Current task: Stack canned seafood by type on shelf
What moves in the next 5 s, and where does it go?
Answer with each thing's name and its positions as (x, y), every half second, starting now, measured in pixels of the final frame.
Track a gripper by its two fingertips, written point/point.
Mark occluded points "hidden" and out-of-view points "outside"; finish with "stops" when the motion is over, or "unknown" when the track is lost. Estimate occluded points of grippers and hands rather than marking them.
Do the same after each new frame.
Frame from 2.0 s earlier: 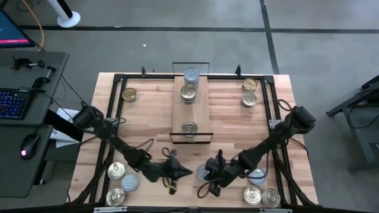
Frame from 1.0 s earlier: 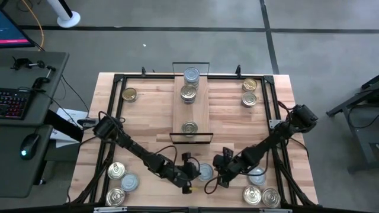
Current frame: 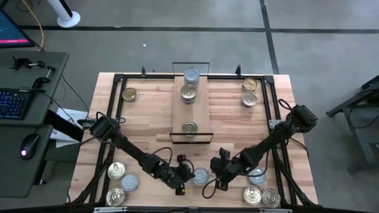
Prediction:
light blue can: (201, 176) (199, 177) (196, 178) (192, 177) (189, 174) (193, 173) (193, 173) (192, 172) (192, 172) hidden hidden
robot's left gripper: (194, 176)/(194, 176) (193, 178)/(193, 178) (191, 178)/(191, 178) (188, 179)/(188, 179) (190, 181)/(190, 181) (196, 181)/(196, 181) (182, 172)/(182, 172) (170, 152)/(170, 152) (168, 159)/(168, 159) (162, 153)/(162, 153) (157, 137)/(157, 137)
robot's right gripper: (212, 172)/(212, 172) (211, 177)/(211, 177) (207, 178)/(207, 178) (197, 179)/(197, 179) (194, 177)/(194, 177) (203, 175)/(203, 175) (197, 180)/(197, 179) (194, 179)/(197, 167) (189, 173)/(194, 162) (195, 172)/(197, 168) (234, 163)/(237, 159)

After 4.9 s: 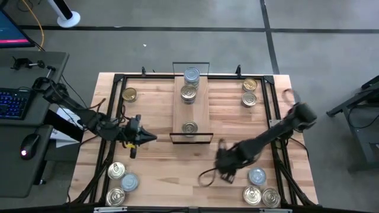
light blue can: hidden hidden (204, 108) (193, 108) (190, 109) (192, 111) stops
robot's left gripper: (157, 138)/(157, 138) (162, 112)/(162, 112) (168, 96)/(168, 96) (163, 94)/(163, 94) (153, 94)/(153, 94) (153, 94)/(153, 94) (153, 94)/(153, 94) (151, 91)/(151, 91) (159, 96)/(159, 96) (167, 100)/(167, 100) (175, 103)/(175, 103)
robot's right gripper: (227, 169)/(229, 164) (225, 122)/(227, 121) (204, 110)/(206, 111) (190, 109)/(193, 111) (189, 108)/(193, 109) (191, 109)/(198, 109) (203, 106)/(214, 104) (236, 103)/(248, 99) (247, 99)/(249, 99) (250, 101)/(250, 101) (251, 97)/(251, 97)

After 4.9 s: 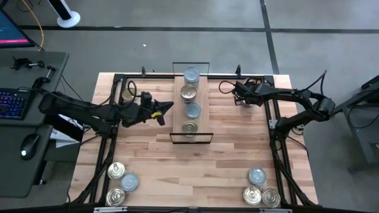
silver can with blue label: (249, 100) hidden hidden hidden (201, 175) (200, 176) (200, 176) (200, 176) (199, 176) (198, 176) (195, 178)
robot's left gripper: (173, 102)/(173, 102) (178, 116)/(178, 116) (158, 130)/(158, 130) (147, 155)/(147, 155) (165, 175)/(165, 175) (185, 182)/(185, 182) (193, 178)/(193, 178) (194, 175)/(194, 175) (194, 175)/(194, 175) (192, 174)/(192, 174) (189, 176)/(189, 176)
robot's right gripper: (250, 98)/(250, 98) (247, 101)/(247, 101) (238, 115)/(238, 115) (232, 148)/(232, 148) (208, 176)/(208, 176) (208, 174)/(208, 174) (210, 189)/(210, 189) (210, 178)/(210, 178) (210, 176)/(210, 176) (206, 174)/(206, 174) (201, 180)/(201, 180)

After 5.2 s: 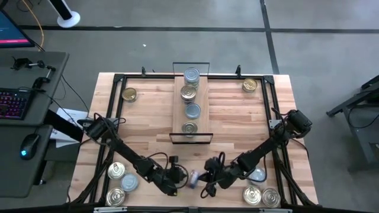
robot's left gripper: (186, 176)/(186, 176) (183, 177)/(183, 177) (188, 170)/(188, 170) (196, 170)/(196, 170) (192, 164)/(192, 164) (175, 171)/(175, 171) (166, 175)/(166, 175) (162, 175)/(162, 175) (139, 156)/(139, 156) (137, 148)/(137, 148) (138, 146)/(138, 146)
robot's right gripper: (199, 179)/(199, 179) (201, 180)/(201, 180) (202, 185)/(202, 185) (198, 184)/(198, 184) (197, 190)/(197, 190) (194, 180)/(194, 178) (198, 185)/(193, 170) (198, 184)/(192, 170) (194, 183)/(193, 176) (220, 169)/(220, 161) (241, 138)/(245, 132)

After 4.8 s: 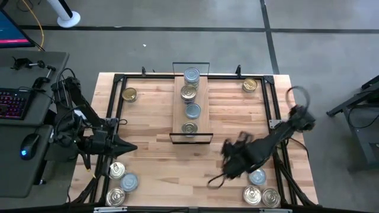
silver can with blue label: hidden (234, 118) (209, 111) (200, 118) (191, 125) (188, 126) stops
robot's left gripper: (137, 148)/(137, 148) (142, 130)/(142, 130) (158, 128)/(158, 128) (159, 130)/(159, 130) (159, 130)/(159, 130) (159, 130)/(159, 130) (157, 127)/(157, 127) (158, 115)/(158, 115) (148, 99)/(148, 99) (149, 120)/(149, 120) (166, 152)/(166, 152)
robot's right gripper: (233, 155)/(236, 148) (235, 123)/(238, 116) (214, 115)/(211, 111) (202, 121)/(198, 119) (198, 129)/(194, 127) (199, 132)/(191, 128) (207, 124)/(199, 118) (231, 121)/(227, 110) (241, 123)/(243, 119) (243, 158)/(243, 157) (259, 177)/(259, 177)

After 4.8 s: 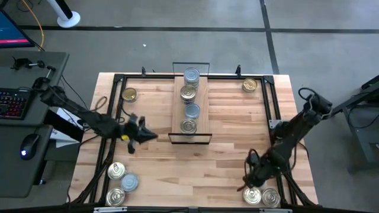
light blue can: (257, 176) (240, 175) (223, 173) (203, 167) (200, 166) (200, 166) (196, 169) (188, 175) (180, 182) stops
robot's left gripper: (158, 137)/(158, 137) (177, 172)/(177, 172) (182, 174)/(182, 174) (186, 173)/(186, 173) (194, 166)/(194, 166) (195, 164)/(195, 164) (191, 166)/(191, 166) (185, 169)/(185, 169) (169, 160)/(169, 160) (157, 190)/(157, 190) (162, 192)/(162, 192)
robot's right gripper: (258, 180)/(258, 180) (256, 177)/(256, 177) (224, 173)/(224, 173) (201, 172)/(201, 172) (215, 175)/(215, 175) (210, 164)/(210, 164) (203, 170)/(203, 170) (197, 169)/(197, 169) (194, 175)/(192, 170) (186, 188)/(179, 176) (183, 187)/(177, 176)

